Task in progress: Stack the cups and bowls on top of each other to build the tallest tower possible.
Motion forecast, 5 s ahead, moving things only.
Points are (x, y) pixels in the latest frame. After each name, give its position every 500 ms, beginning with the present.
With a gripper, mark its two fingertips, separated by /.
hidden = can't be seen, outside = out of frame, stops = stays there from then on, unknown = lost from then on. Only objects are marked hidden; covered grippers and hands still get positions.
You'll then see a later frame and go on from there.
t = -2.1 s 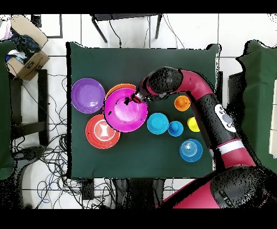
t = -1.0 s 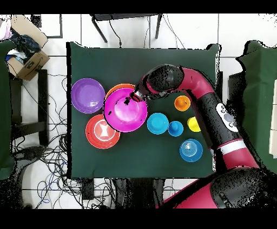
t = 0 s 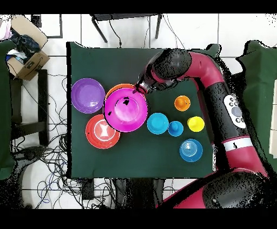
gripper: (135, 91)/(140, 84) (143, 86)/(148, 80) (152, 80)/(155, 74) (157, 76)/(159, 68) (163, 76)/(165, 68) (174, 85)/(175, 77) (178, 90)/(180, 82) (166, 94)/(167, 86) (158, 100)/(159, 92) (160, 103)/(161, 94) (163, 103)/(164, 95)

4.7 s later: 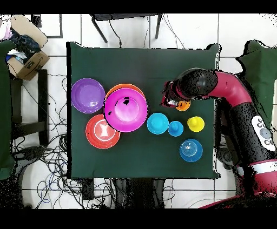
gripper: (161, 103)/(163, 95) (164, 104)/(165, 96) (162, 105)/(164, 97) (162, 108)/(164, 100) (160, 109)/(161, 101) (158, 110)/(160, 102) (158, 113)/(159, 106) (160, 117)/(161, 109) (162, 120)/(163, 113) (161, 121)/(162, 114) (160, 123)/(161, 116)

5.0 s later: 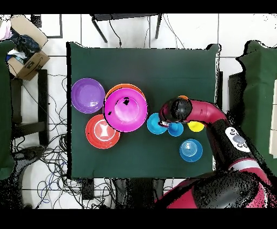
light blue cup: (158, 124) (158, 124) (157, 129) (156, 134) (159, 132) (165, 129) (167, 128) (157, 125) (141, 122) (131, 119) (127, 112)
gripper: (160, 123)/(161, 116) (160, 122)/(161, 116) (158, 121)/(158, 121) (157, 126)/(157, 126) (161, 125)/(161, 125) (167, 121)/(167, 121) (170, 121)/(170, 121) (161, 116)/(161, 116) (143, 114)/(143, 114) (134, 111)/(134, 111) (131, 104)/(131, 104)

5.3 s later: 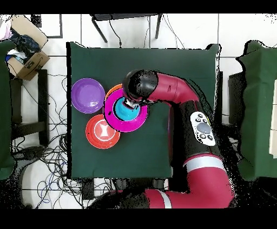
gripper: (131, 101)/(131, 101) (131, 100)/(131, 100) (133, 101)/(133, 101) (133, 101)/(133, 101) (132, 102)/(133, 100) (131, 105)/(135, 98) (131, 107)/(135, 100) (131, 111)/(136, 103) (121, 115)/(126, 107) (117, 119)/(123, 112) (116, 129)/(123, 122)

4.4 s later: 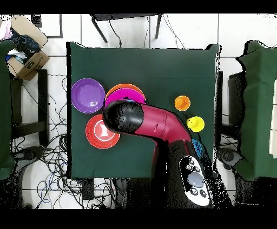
gripper: (117, 117)/(123, 109) (116, 125)/(123, 119) (114, 139)/(121, 133) (115, 142)/(122, 136) (113, 139)/(120, 134) (106, 151)/(113, 147) (99, 159)/(106, 155) (96, 164)/(102, 159) (94, 158)/(101, 153) (91, 150)/(98, 144) (88, 141)/(95, 135)

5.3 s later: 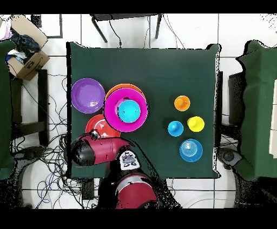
red bowl: (103, 131) (103, 131) (100, 133) (97, 135) (95, 136) (95, 135) (95, 135) (95, 135) (95, 135) (96, 139) (95, 147)
gripper: (88, 137)/(94, 131) (90, 139)/(96, 134) (90, 142)/(96, 137) (89, 145)/(96, 141) (89, 148)/(96, 144) (89, 147)/(96, 143) (89, 148)/(96, 143) (88, 149)/(95, 145) (88, 152)/(94, 147) (86, 159)/(93, 153) (85, 162)/(91, 157)

